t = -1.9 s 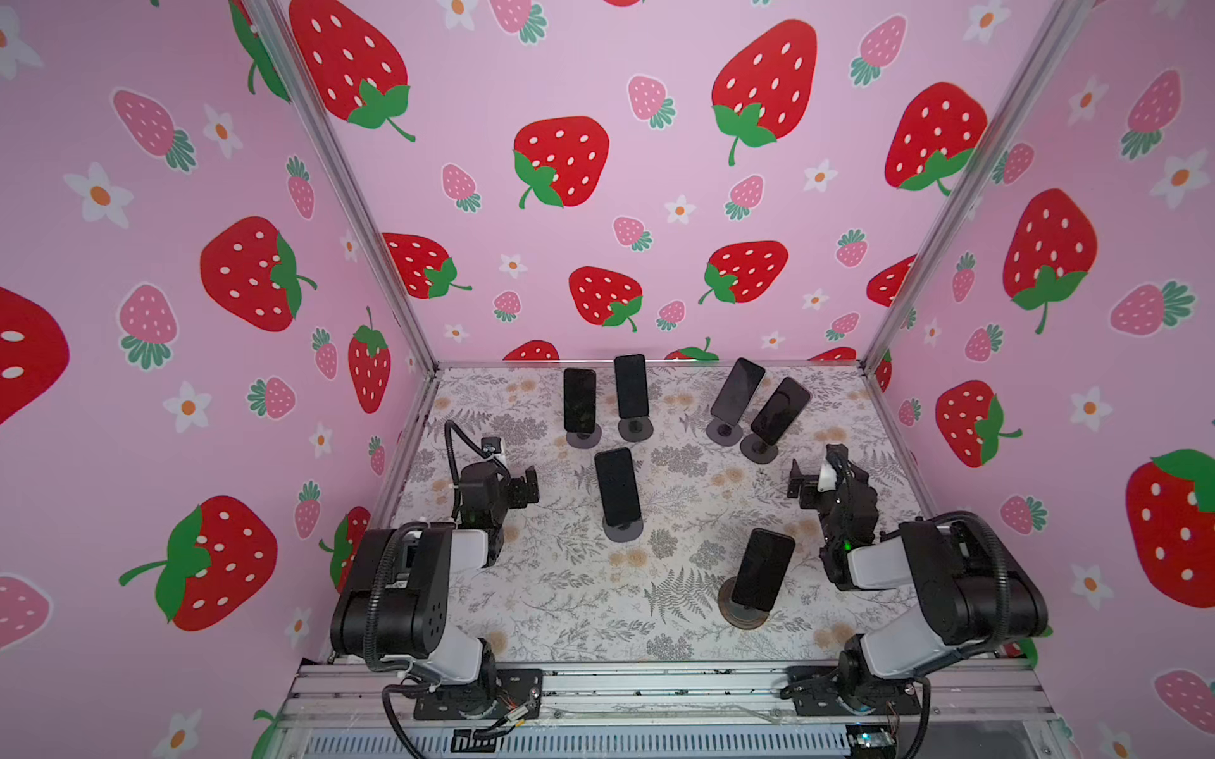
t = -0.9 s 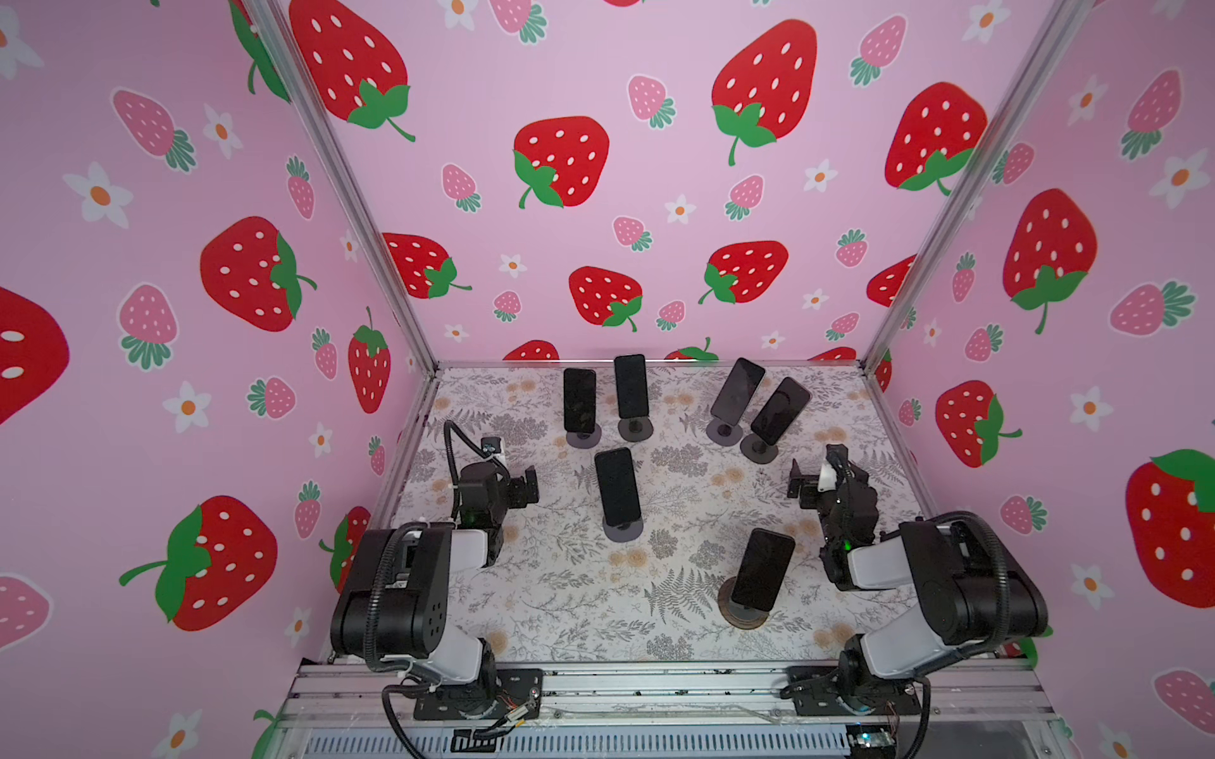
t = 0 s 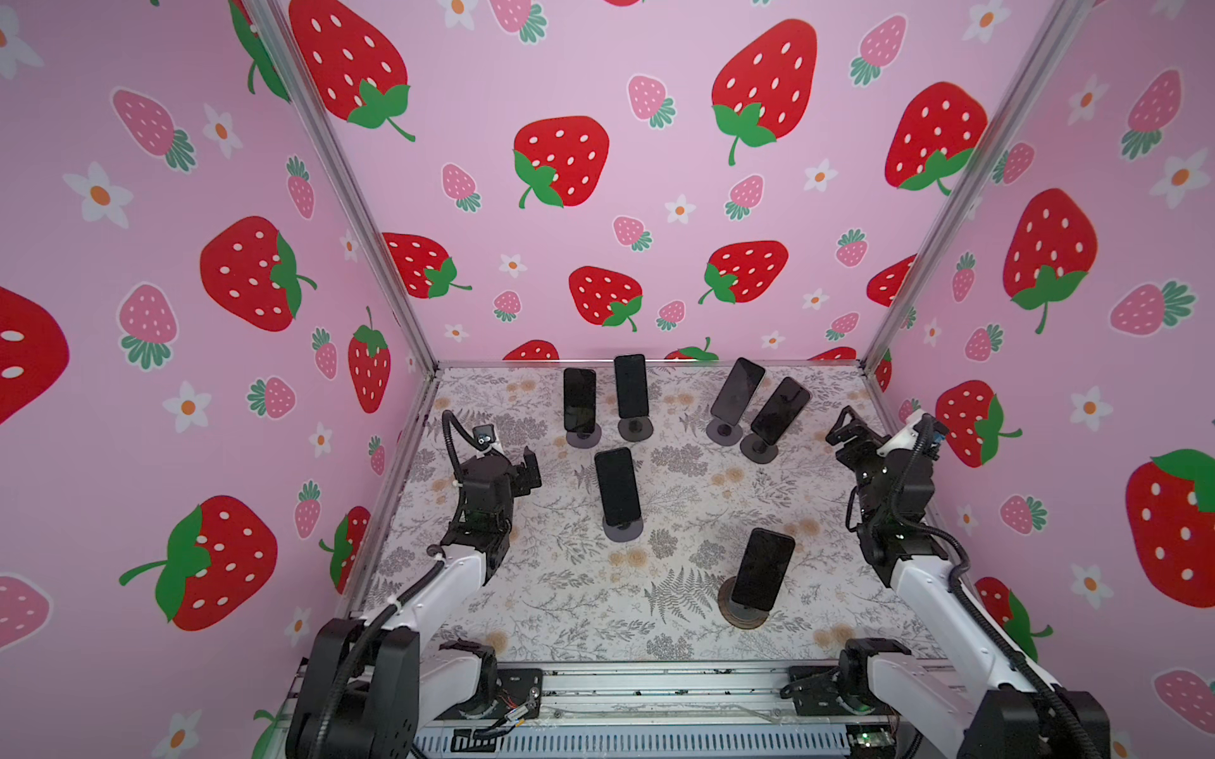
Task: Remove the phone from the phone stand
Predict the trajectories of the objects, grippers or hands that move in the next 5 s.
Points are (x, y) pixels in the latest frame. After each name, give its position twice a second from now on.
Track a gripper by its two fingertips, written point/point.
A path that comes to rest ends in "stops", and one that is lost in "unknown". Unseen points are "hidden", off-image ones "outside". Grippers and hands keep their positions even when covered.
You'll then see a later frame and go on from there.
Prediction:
black smartphone: (617, 486) (617, 486) (617, 486) (617, 486) (617, 486) (617, 486) (617, 486) (621, 480) (660, 476) (698, 472) (735, 486)
robot's left gripper: (477, 458)/(525, 450) (486, 484)/(532, 465) (493, 484)/(538, 465) (499, 486)/(545, 467) (492, 488)/(539, 470) (482, 484)/(530, 465) (477, 486)/(525, 465) (475, 479)/(522, 455) (493, 472)/(535, 445) (509, 474)/(548, 447) (515, 481)/(554, 453)
robot's right gripper: (852, 407)/(884, 434) (752, 394)/(793, 409) (623, 426)/(667, 420) (596, 435)/(642, 430) (586, 461)/(631, 454) (591, 472)/(631, 469) (595, 471)/(629, 469) (600, 467)/(634, 464) (611, 442)/(646, 438) (683, 437)/(717, 438) (709, 470)/(741, 469)

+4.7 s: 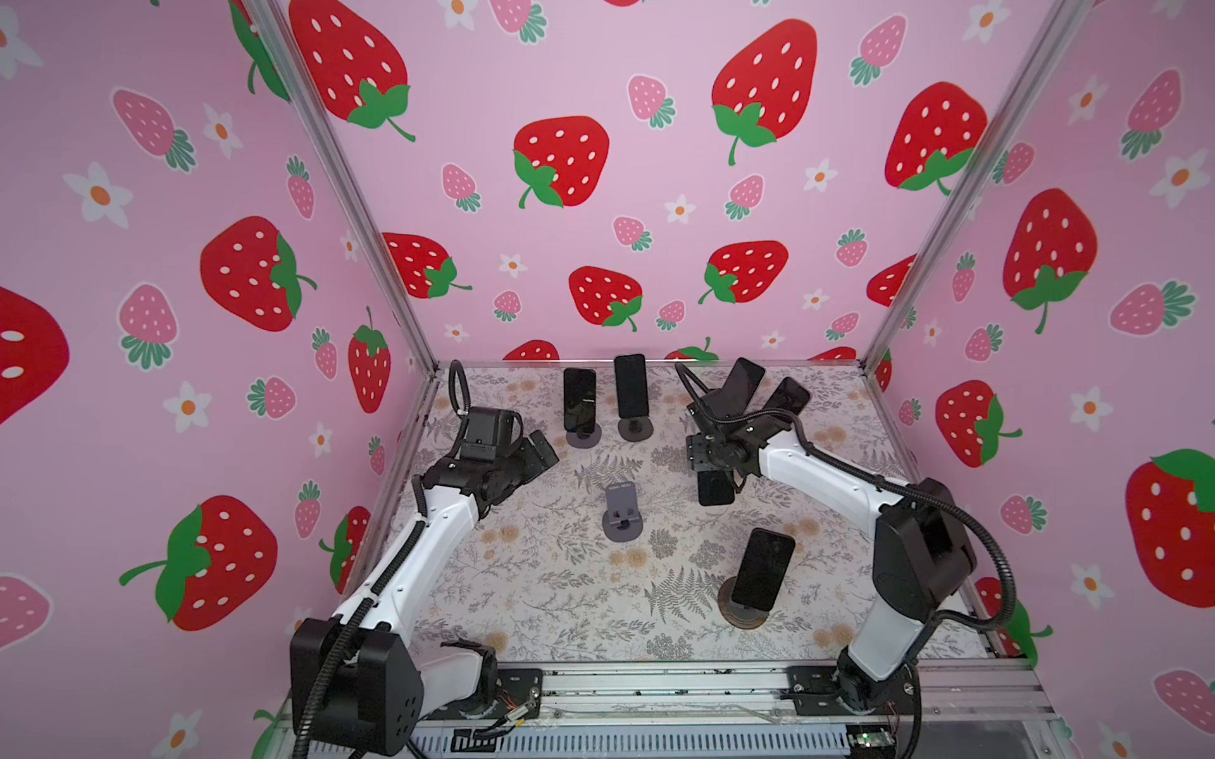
black smartphone: (714, 471) (750, 496) (786, 522) stops
robot's left gripper: (513, 478)/(552, 451) (511, 480)/(552, 454) (507, 454)/(551, 434) (506, 451)/(551, 431) (504, 449)/(549, 429) (507, 456)/(551, 434) (509, 457)/(552, 434) (520, 459)/(562, 437) (566, 490)/(614, 480) (584, 493)/(634, 490) (600, 496)/(642, 493)
robot's right gripper: (693, 449)/(726, 449) (727, 483)/(759, 483) (767, 498)/(799, 503) (771, 506)/(804, 514) (771, 505)/(804, 514) (769, 501)/(802, 510) (768, 500)/(802, 509) (764, 460)/(802, 471) (771, 430)/(812, 444) (788, 415)/(830, 433) (786, 417)/(828, 434)

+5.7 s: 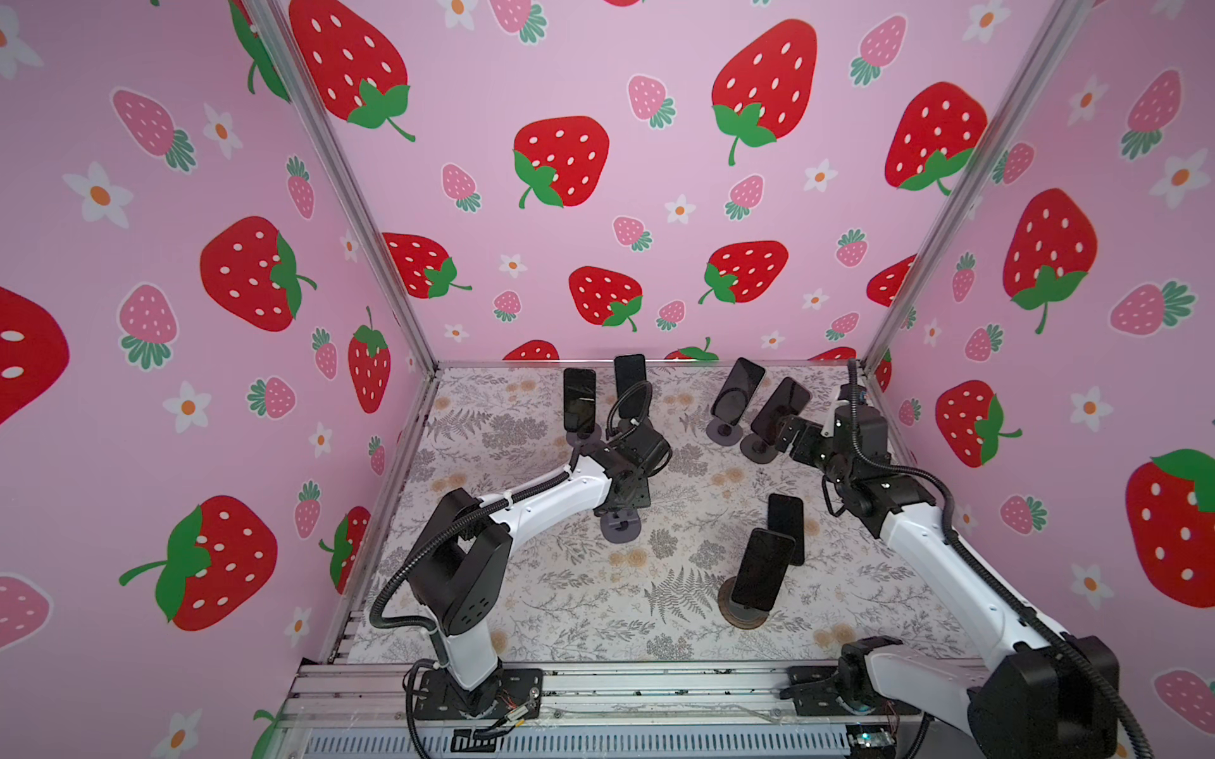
grey phone stand: (621, 514) (595, 498) (569, 481) (559, 473) stops
robot's left gripper: (608, 498)/(637, 495) (599, 495)/(628, 492) (549, 470)/(576, 459) (541, 465)/(566, 454) (535, 464)/(576, 447) (504, 438)/(550, 419) (457, 466)/(502, 444) (443, 493)/(483, 465) stops
robot's right gripper: (782, 418)/(824, 435) (781, 415)/(821, 432) (780, 416)/(820, 433) (792, 407)/(831, 427) (788, 413)/(826, 433) (766, 429)/(807, 444) (776, 405)/(819, 424) (764, 446)/(809, 463) (749, 516)/(796, 535) (744, 533)/(793, 554) (733, 543)/(782, 561)

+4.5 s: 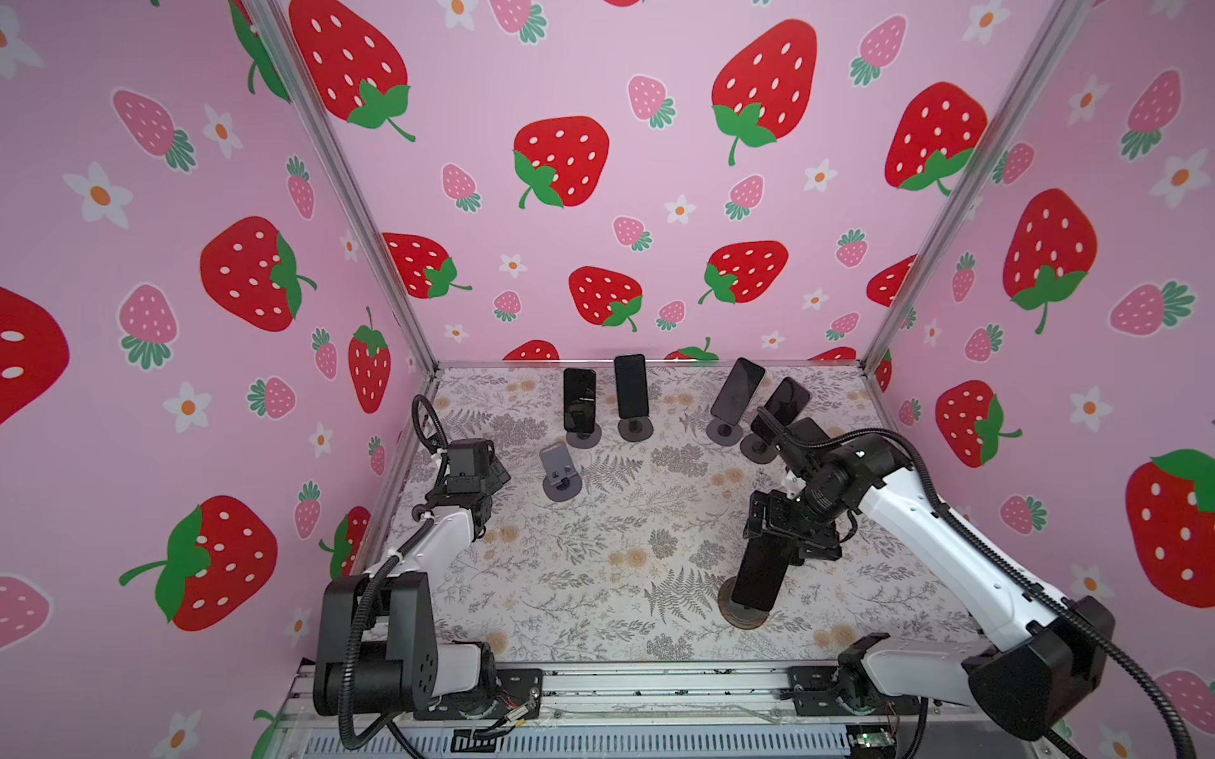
black smartphone: (763, 569) (763, 569) (763, 569) (763, 569) (767, 543) (749, 514) (720, 497) (701, 508) (697, 521) (698, 531) (700, 535)
robot's right gripper: (744, 533)/(794, 554) (733, 544)/(782, 561) (741, 554)/(783, 569) (740, 551)/(779, 565) (743, 527)/(782, 539) (738, 498)/(778, 506) (701, 491)/(739, 491) (682, 508)/(715, 501) (676, 514)/(707, 507) (675, 518)/(706, 511) (677, 524)/(707, 517)

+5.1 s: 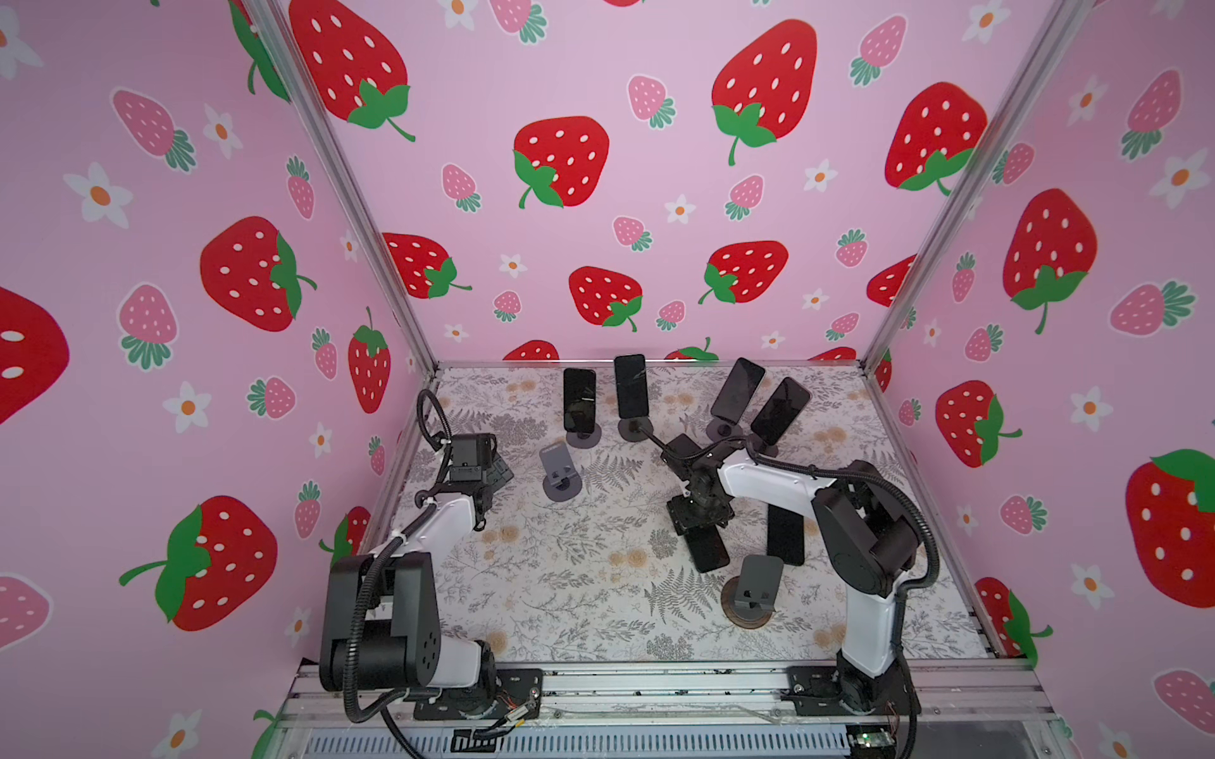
robot's left gripper: (452, 494)/(492, 467) (453, 496)/(492, 468) (452, 496)/(492, 468) (452, 496)/(491, 468) (450, 489)/(490, 461) (450, 439)/(489, 407) (515, 388)/(562, 377) (549, 377)/(592, 379) (554, 375)/(595, 376) (561, 376)/(601, 377) (565, 376)/(604, 378)
robot's right gripper: (677, 524)/(707, 517) (677, 524)/(707, 516) (675, 522)/(707, 515) (674, 519)/(705, 512) (665, 495)/(701, 488) (671, 417)/(711, 420) (683, 436)/(724, 434) (685, 447)/(725, 441) (684, 454)/(723, 448) stops

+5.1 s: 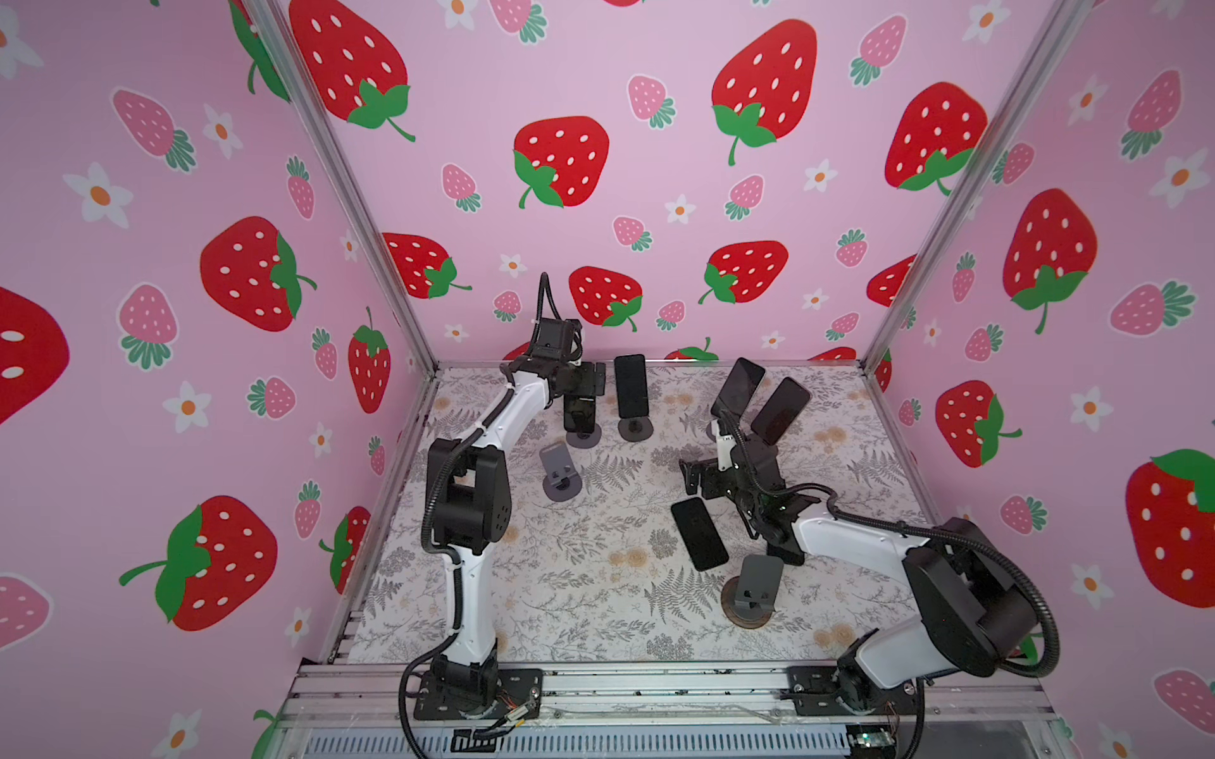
black smartphone: (579, 400) (579, 400) (579, 400) (579, 400) (579, 400) (581, 396) (587, 394) (614, 417) (622, 473) (590, 530) (564, 562)
robot's left gripper: (569, 377)/(606, 380) (570, 382)/(601, 383) (567, 382)/(601, 383) (568, 383)/(598, 383) (568, 383)/(598, 383) (569, 381)/(600, 382) (574, 374)/(606, 375) (602, 395)/(635, 401) (615, 447)/(648, 457) (576, 504)/(612, 511) (546, 538)/(583, 539)
robot's right gripper: (682, 458)/(721, 452) (682, 458)/(721, 453) (684, 458)/(723, 454) (685, 458)/(724, 453) (685, 457)/(724, 454) (683, 461)/(720, 456) (684, 462)/(722, 456) (696, 463)/(736, 458) (710, 456)/(752, 455) stops

